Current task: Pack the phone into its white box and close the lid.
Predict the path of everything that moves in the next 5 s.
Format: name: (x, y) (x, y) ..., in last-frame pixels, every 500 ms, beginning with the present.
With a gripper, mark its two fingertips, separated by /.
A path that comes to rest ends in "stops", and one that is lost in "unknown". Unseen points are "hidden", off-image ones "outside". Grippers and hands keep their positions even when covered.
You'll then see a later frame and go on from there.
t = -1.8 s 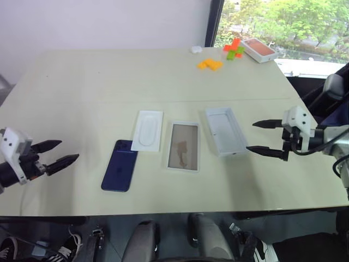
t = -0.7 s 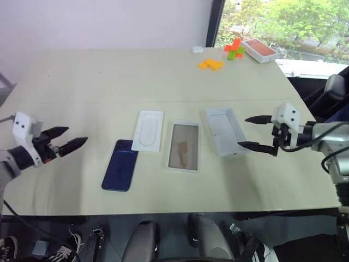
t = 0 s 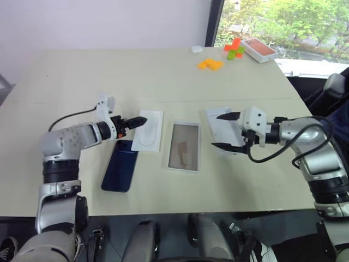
white insert tray: (148, 131) (153, 132) (154, 127) (165, 127) (182, 141) (185, 144) (184, 145) stops
left gripper: (145, 121)/(147, 119) (146, 128)/(149, 125) (144, 126)/(147, 124) (155, 126)/(157, 125) (172, 138)/(174, 137) (175, 141)/(177, 140) (178, 140)/(180, 138) (166, 124)/(170, 122) (134, 120)/(142, 124) (112, 126)/(122, 137) (106, 131)/(116, 139)
right gripper: (216, 117)/(211, 144) (217, 116)/(211, 142) (219, 115)/(212, 141) (219, 119)/(214, 145) (219, 121)/(214, 147) (220, 120)/(215, 146) (220, 120)/(215, 146) (218, 116)/(211, 142) (198, 125)/(195, 139) (178, 143)/(180, 145) (171, 128)/(169, 146)

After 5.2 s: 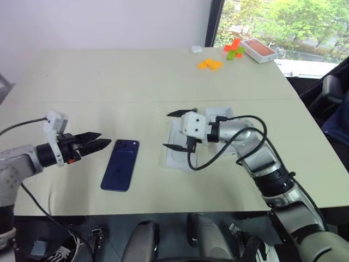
dark blue phone: (120, 165) (120, 165) (120, 165) (120, 165) (120, 163) (120, 161) (120, 165) (119, 164) (116, 145) (137, 142) (158, 140)
left gripper: (101, 134)/(112, 140) (90, 148)/(97, 148) (97, 154)/(103, 152) (108, 162)/(113, 158) (114, 161)/(121, 158) (121, 161)/(127, 157) (123, 163)/(129, 161) (122, 164)/(127, 162) (121, 145)/(125, 142) (144, 141)/(149, 138) (168, 137)/(174, 134)
right gripper: (167, 115)/(162, 144) (145, 147)/(148, 150) (140, 154)/(142, 155) (134, 157)/(136, 159) (132, 156)/(134, 158) (131, 155)/(133, 157) (131, 154)/(133, 157) (139, 147)/(140, 150) (160, 109)/(154, 135) (179, 113)/(173, 139) (199, 117)/(192, 142)

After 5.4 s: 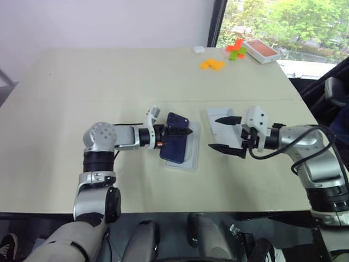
dark blue phone: (175, 138) (180, 143) (182, 144) (183, 146) stops
white box lid with phone picture: (227, 132) (227, 132) (227, 132) (227, 132) (227, 132) (227, 132) (227, 132) (227, 132) (227, 132) (227, 132) (215, 123)
left gripper: (187, 134)/(193, 131) (191, 140)/(199, 137) (189, 138)/(197, 135) (178, 136)/(186, 133) (153, 127)/(168, 133) (133, 118)/(145, 133) (132, 122)/(143, 139) (129, 120)/(141, 133) (133, 117)/(145, 132) (138, 115)/(150, 132) (135, 112)/(147, 129)
right gripper: (214, 121)/(208, 145) (213, 119)/(206, 143) (212, 119)/(205, 143) (209, 119)/(203, 143) (201, 110)/(193, 133) (179, 135)/(181, 137) (181, 144)/(183, 146) (210, 115)/(196, 133) (210, 123)/(199, 134) (210, 131)/(202, 136) (200, 123)/(194, 125)

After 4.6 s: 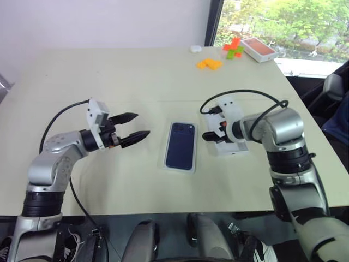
white box lid with phone picture: (227, 132) (210, 120) (190, 104) (170, 89) (161, 120) (155, 136) (157, 136) (160, 136) (163, 136) (166, 137) (174, 140)
left gripper: (139, 115)/(151, 132) (134, 111)/(146, 127) (128, 107)/(142, 122) (123, 102)/(137, 116) (124, 104)/(138, 117) (125, 109)/(138, 122) (129, 116)/(141, 127) (141, 125)/(149, 130) (153, 134)/(157, 133) (158, 138)/(161, 136) (168, 140)/(172, 139)
right gripper: (210, 133)/(202, 136) (198, 120)/(191, 121) (184, 102)/(179, 102) (170, 85)/(166, 82) (159, 115)/(156, 112) (154, 129)/(151, 127) (157, 127)/(154, 125) (161, 129)/(158, 126) (165, 131)/(161, 128) (175, 130)/(170, 123) (219, 122)/(204, 132)

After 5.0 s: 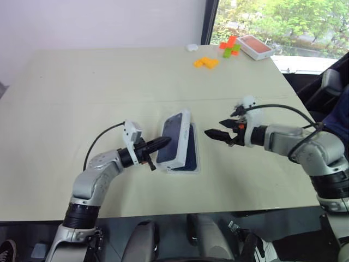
white box lid with phone picture: (174, 140) (172, 141) (171, 141) (176, 142) (187, 143) (190, 144) (190, 145) (193, 145) (189, 147) stops
left gripper: (168, 140)/(172, 139) (163, 135)/(166, 133) (142, 130)/(145, 128) (159, 140)/(162, 139) (167, 143)/(170, 142) (170, 146)/(173, 145) (170, 149)/(173, 148) (172, 150)/(175, 148) (169, 152)/(172, 151) (170, 147)/(172, 146) (169, 148)/(172, 146)
right gripper: (219, 122)/(204, 132) (210, 120)/(197, 134) (202, 127)/(200, 128) (197, 137)/(195, 138) (204, 140)/(202, 141) (206, 142)/(205, 143) (207, 143)/(205, 144) (209, 142)/(207, 144) (206, 143)/(204, 144) stops

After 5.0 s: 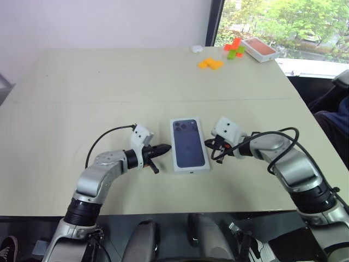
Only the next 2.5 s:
left gripper: (169, 148)/(172, 146) (172, 148)/(175, 146) (173, 143)/(176, 141) (176, 133)/(179, 131) (171, 150)/(174, 148) (169, 160)/(172, 159)
right gripper: (206, 142)/(204, 143) (207, 142)/(206, 143) (203, 136)/(201, 137) (195, 128)/(194, 129) (203, 147)/(201, 148) (204, 158)/(202, 159)

